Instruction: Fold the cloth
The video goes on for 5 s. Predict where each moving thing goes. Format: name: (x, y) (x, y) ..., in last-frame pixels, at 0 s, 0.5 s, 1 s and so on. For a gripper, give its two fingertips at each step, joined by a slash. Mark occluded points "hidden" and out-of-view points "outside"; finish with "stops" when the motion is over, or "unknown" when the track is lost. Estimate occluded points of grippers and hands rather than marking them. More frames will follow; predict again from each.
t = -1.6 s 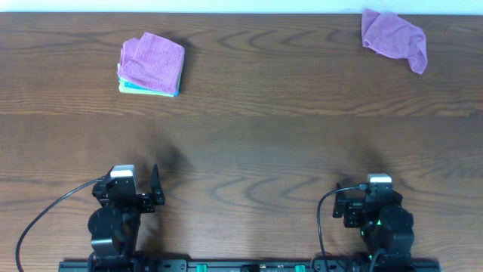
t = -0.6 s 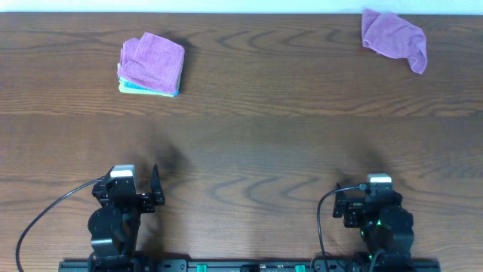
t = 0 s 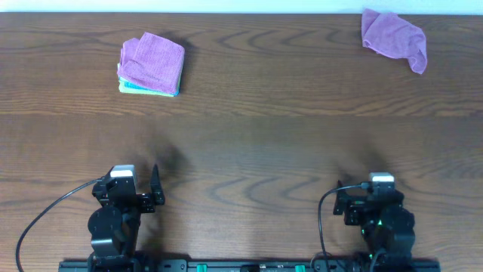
purple cloth: (395, 39) (395, 39) (395, 39) (395, 39) (395, 39) (395, 39) (394, 38) (392, 40) (391, 57) (368, 76) (356, 187)
robot's right gripper: (340, 182)/(380, 182) (397, 105)/(444, 118) (425, 38)/(466, 51) (430, 16)/(470, 29) (406, 29)/(436, 45) (396, 43)/(420, 56) (394, 48)/(415, 60) (398, 60)/(398, 60) (405, 43)/(405, 43) (386, 72)/(386, 72) (365, 179)/(365, 179)

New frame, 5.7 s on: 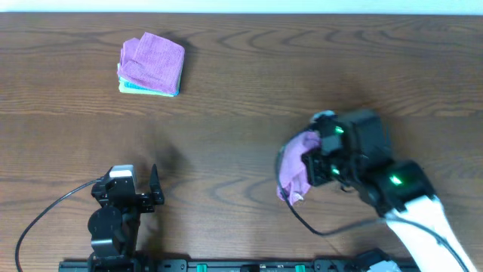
purple cloth: (300, 162) (287, 149) (273, 135) (286, 105) (295, 96) (295, 96) (295, 96) (295, 96) (289, 98) (280, 99) (269, 96)
robot's left gripper: (116, 168)/(155, 167) (116, 169)/(155, 166) (116, 169)/(154, 166) (117, 170)/(154, 165) (118, 170)/(155, 165) (131, 179)/(165, 175) (135, 184)/(168, 179) (135, 184)/(168, 179) (135, 184)/(168, 179) (144, 184)/(176, 181) (151, 184)/(182, 183)
robot's right gripper: (302, 157)/(302, 157) (292, 130)/(292, 130) (278, 133)/(278, 133) (315, 74)/(353, 73) (292, 97)/(326, 94) (274, 117)/(301, 118) (270, 118)/(295, 121) (268, 114)/(288, 119) (267, 110)/(267, 110) (237, 92)/(237, 92) (211, 78)/(230, 76)

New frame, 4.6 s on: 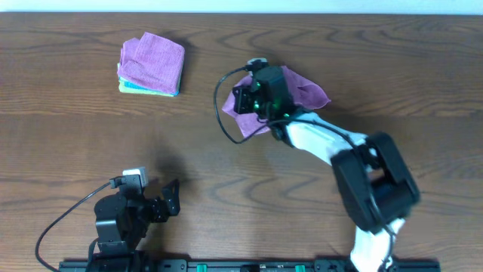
purple cloth: (275, 98) (267, 96) (267, 96) (267, 96) (267, 96) (266, 96) (266, 96) (265, 96) (264, 95) (275, 84) (284, 81)
robot's right gripper: (231, 89)/(231, 89) (209, 78)/(229, 76) (226, 81)/(254, 76) (268, 91)/(293, 79) (252, 82)/(275, 87) (250, 91)/(272, 97) (254, 97)/(275, 103) (254, 88)/(268, 93) (266, 83)/(266, 83) (291, 38)/(291, 38) (288, 28)/(322, 34)

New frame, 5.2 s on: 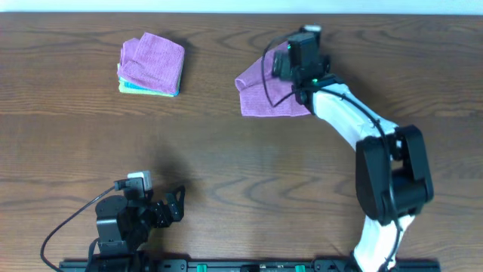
robot's left gripper: (154, 190)/(183, 188) (150, 182)/(179, 173) (193, 128)/(222, 121) (225, 115)/(245, 97) (231, 120)/(250, 102) (236, 114)/(254, 97) (249, 109)/(266, 93) (255, 107)/(255, 107) (251, 105)/(251, 105) stops
robot's right gripper: (281, 62)/(315, 64) (323, 79)/(355, 94) (324, 81)/(351, 100) (322, 84)/(344, 101) (320, 90)/(341, 106) (319, 90)/(339, 105) (319, 90)/(338, 105) (318, 93)/(339, 108) (322, 88)/(339, 100) (317, 92)/(334, 102) (328, 101)/(328, 101)

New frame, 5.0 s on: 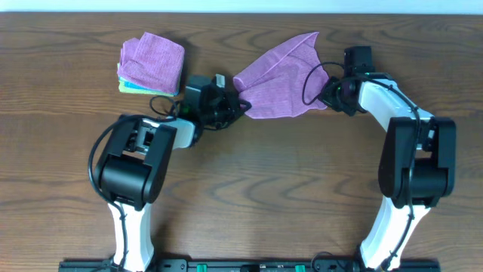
purple cloth: (285, 82) (279, 87) (274, 90) (270, 91) (267, 89) (266, 115) (269, 137) (273, 157) (275, 168) stops
robot's left gripper: (249, 105)/(249, 105) (238, 105)/(238, 105) (231, 92)/(231, 91) (220, 78)/(220, 78) (220, 71)/(220, 70) (211, 126)/(212, 125) (214, 174)/(214, 174) (211, 196)/(211, 196) (213, 215)/(217, 213) (220, 211)/(231, 204) (233, 214)/(246, 208)
robot's right gripper: (328, 101)/(328, 101) (318, 119)/(318, 119) (324, 103)/(324, 103) (325, 61)/(325, 61) (323, 75)/(323, 75) (328, 107)/(328, 107) (328, 164)/(328, 164) (330, 196)/(330, 196) (329, 192)/(329, 192) (326, 190)/(326, 190) (325, 190)/(325, 190)

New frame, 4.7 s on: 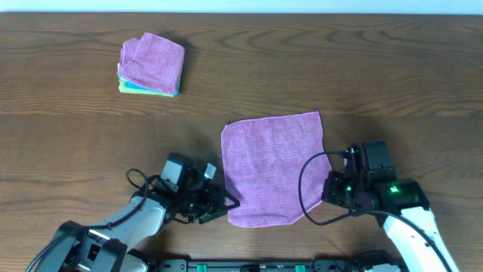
purple cloth: (275, 168) (275, 169) (274, 163) (274, 157) (273, 150) (271, 141) (270, 135) stops
robot's left gripper: (227, 211)/(239, 205) (239, 215)/(250, 210) (248, 209)/(249, 209) (238, 187)/(238, 187) (233, 160)/(234, 159) (221, 136)/(221, 136) (223, 128)/(224, 128) (226, 120)/(227, 119) (222, 118)/(224, 117) (211, 119)/(227, 109) (228, 117)/(229, 117)
robot's right gripper: (326, 190)/(326, 190) (324, 190)/(324, 190) (324, 190)/(324, 190) (324, 176)/(324, 176) (324, 148)/(324, 148) (322, 132)/(322, 132) (321, 127)/(321, 127) (321, 121)/(321, 121) (319, 122)/(319, 122) (312, 125)/(330, 130) (317, 137)/(348, 153)

